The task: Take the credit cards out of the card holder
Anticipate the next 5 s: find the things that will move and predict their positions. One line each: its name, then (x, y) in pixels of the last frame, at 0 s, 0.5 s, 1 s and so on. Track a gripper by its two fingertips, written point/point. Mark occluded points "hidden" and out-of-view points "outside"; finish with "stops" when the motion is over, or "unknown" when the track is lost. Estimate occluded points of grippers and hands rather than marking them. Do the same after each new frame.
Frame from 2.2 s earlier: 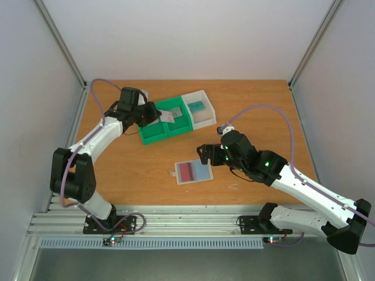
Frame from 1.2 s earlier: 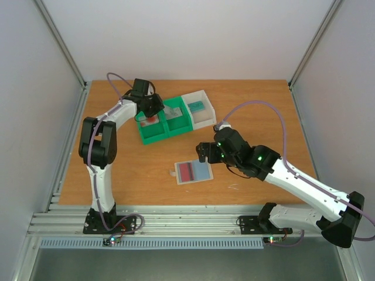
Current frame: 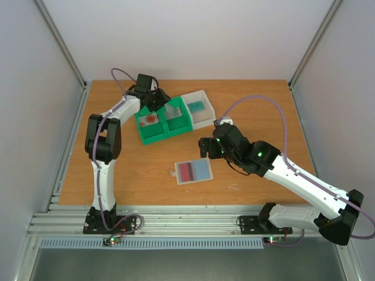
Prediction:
robot's left gripper: (163, 104)/(169, 99) (162, 104)/(170, 98) (157, 109)/(168, 101) (162, 148)/(173, 143) (166, 164)/(174, 160) (172, 161)/(177, 157) (176, 165)/(180, 161) (173, 167)/(177, 165) (173, 169)/(177, 167) (177, 166)/(182, 162) (178, 166)/(182, 162)
robot's right gripper: (200, 142)/(223, 140) (199, 143)/(222, 141) (197, 146)/(220, 144) (193, 152)/(215, 149) (193, 159)/(202, 158) (193, 165)/(199, 164) (191, 169)/(195, 168) (192, 171)/(194, 171) stops

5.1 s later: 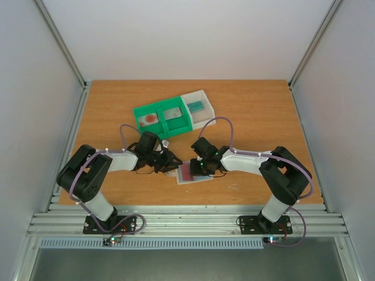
card holder: (193, 172) (194, 172) (193, 173) (189, 175) (186, 176) stops
red and white card: (187, 172) (188, 172) (187, 172) (183, 174) (181, 175) (183, 175) (187, 175) stops
white card with black stripe: hidden hidden (185, 174) (181, 176) (178, 176) stops
robot's left gripper: (178, 166)/(182, 163) (181, 165)/(182, 164) (180, 165)/(180, 165) (177, 167)/(177, 167) (176, 166)/(178, 165) (183, 164)/(186, 162) (188, 166)/(192, 163) (181, 169)/(186, 166) (180, 171)/(185, 169) stops
robot's right gripper: (194, 171)/(194, 171) (194, 171)/(194, 171) (199, 165)/(206, 166) (205, 170)/(212, 171) (199, 173)/(204, 174) (199, 174)/(205, 175) (202, 170)/(209, 171) (201, 170)/(205, 170) (196, 174)/(200, 174) (195, 176)/(197, 176) (195, 176)/(197, 176)

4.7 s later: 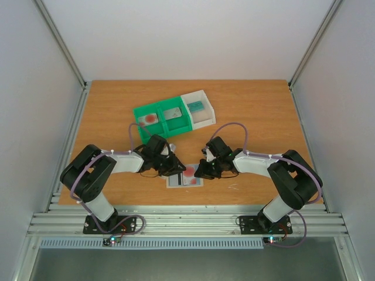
red and white card: (189, 175) (190, 175) (190, 175) (187, 174) (187, 174) (187, 174) (187, 174) (187, 174) (186, 174) (186, 174) (180, 170)
robot's left gripper: (182, 171)/(186, 169) (184, 171)/(185, 170) (185, 169)/(185, 169) (181, 168)/(181, 168) (177, 170)/(180, 167) (180, 171)/(183, 169) (180, 171)/(184, 169) (180, 171)/(184, 168) (182, 169)/(184, 168) (183, 169)/(183, 168) (177, 166)/(177, 166)
robot's right gripper: (195, 175)/(197, 176) (195, 176)/(197, 176) (196, 176)/(197, 176) (196, 176)/(197, 176) (196, 176)/(197, 176) (196, 176)/(197, 176) (196, 175)/(198, 175) (191, 169)/(194, 170) (190, 173)/(192, 174) stops

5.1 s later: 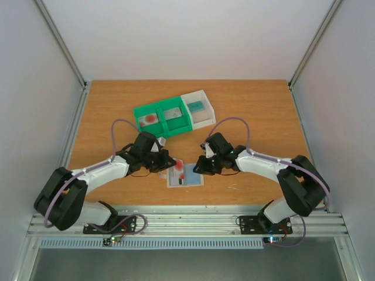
red and white card: (178, 169) (181, 172) (183, 175) (182, 175) (175, 156) (175, 140) (175, 135) (174, 134) (167, 133) (156, 130) (148, 126)
robot's left gripper: (175, 163)/(176, 163) (178, 161)/(178, 161) (181, 165)/(181, 165) (179, 164)/(182, 165) (165, 149)/(173, 148) (163, 149)/(170, 144) (168, 143)/(171, 139) (168, 140)/(168, 140) (163, 136)/(163, 136) (152, 132)/(152, 132) (144, 128)/(144, 128)
robot's right gripper: (194, 171)/(197, 171) (190, 160)/(195, 158) (187, 166)/(192, 164) (187, 166)/(187, 166) (183, 152)/(183, 152) (184, 136)/(184, 136) (184, 134)/(184, 134) (185, 136)/(187, 139) (189, 139)/(200, 146) (190, 145)/(203, 149) (190, 151)/(205, 155)

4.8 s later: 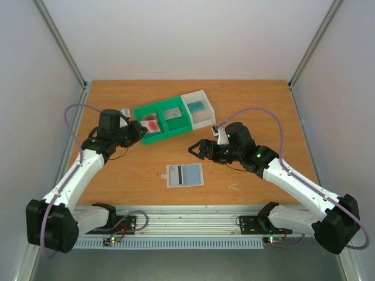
red and white card: (149, 127) (146, 124) (148, 118) stops
robot's left gripper: (146, 130)/(146, 129) (143, 126)/(143, 126) (144, 117)/(144, 117) (144, 115)/(144, 115) (143, 115)/(144, 115) (143, 115)/(144, 114) (141, 116)/(143, 114) (138, 113)/(143, 110) (135, 115)/(144, 109) (147, 144)/(157, 140) (159, 159)/(167, 155)

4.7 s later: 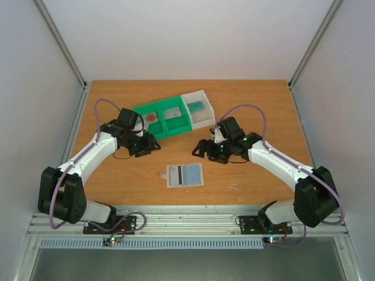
white card with black stripe: (176, 176) (176, 176) (176, 176) (176, 176) (176, 176) (176, 176) (176, 176) (178, 175) (180, 174) (179, 174) (184, 173)
robot's left gripper: (151, 152)/(160, 148) (163, 160)/(170, 157) (165, 170)/(171, 167) (168, 171)/(170, 170) stops
robot's right gripper: (193, 153)/(209, 158) (189, 162)/(193, 164) (179, 171)/(183, 172) (179, 172)/(184, 173) (180, 173)/(184, 173) (180, 172)/(183, 173) (182, 173)/(182, 173) (186, 170)/(186, 170) (183, 169)/(185, 170) (184, 170)/(184, 170) (190, 169)/(190, 169)

